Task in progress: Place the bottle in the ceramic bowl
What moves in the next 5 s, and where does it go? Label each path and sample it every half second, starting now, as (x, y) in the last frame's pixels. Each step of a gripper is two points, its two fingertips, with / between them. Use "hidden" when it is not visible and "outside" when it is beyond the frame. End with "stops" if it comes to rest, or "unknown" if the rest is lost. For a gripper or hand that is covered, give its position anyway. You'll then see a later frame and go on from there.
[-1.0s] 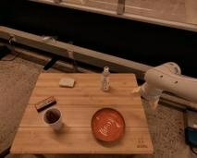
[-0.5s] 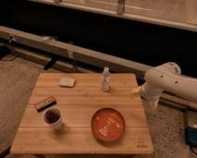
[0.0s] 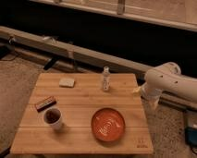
robot's right gripper: (152, 109)/(131, 96) (152, 109)/(131, 96) (152, 109)/(131, 96) (152, 105)/(131, 94) (142, 91)/(121, 82) (132, 87)/(111, 80) (125, 86)/(104, 82) (117, 85)/(97, 81) (115, 84)/(96, 81) (113, 83)/(94, 81) (112, 80)/(93, 78)

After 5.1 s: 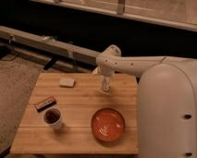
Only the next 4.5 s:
small clear bottle: (106, 80) (106, 79) (104, 80) (110, 87) (116, 95) (122, 102) (121, 115) (117, 121) (112, 124) (108, 125)
robot's right gripper: (112, 80)/(93, 78) (112, 79)/(94, 77) (107, 80)/(99, 79) (109, 78)/(108, 78) (118, 84)/(117, 83) (122, 100)/(120, 100) (121, 111)/(120, 111) (122, 117)/(109, 117) (124, 118)/(100, 119) (120, 118)/(97, 120)

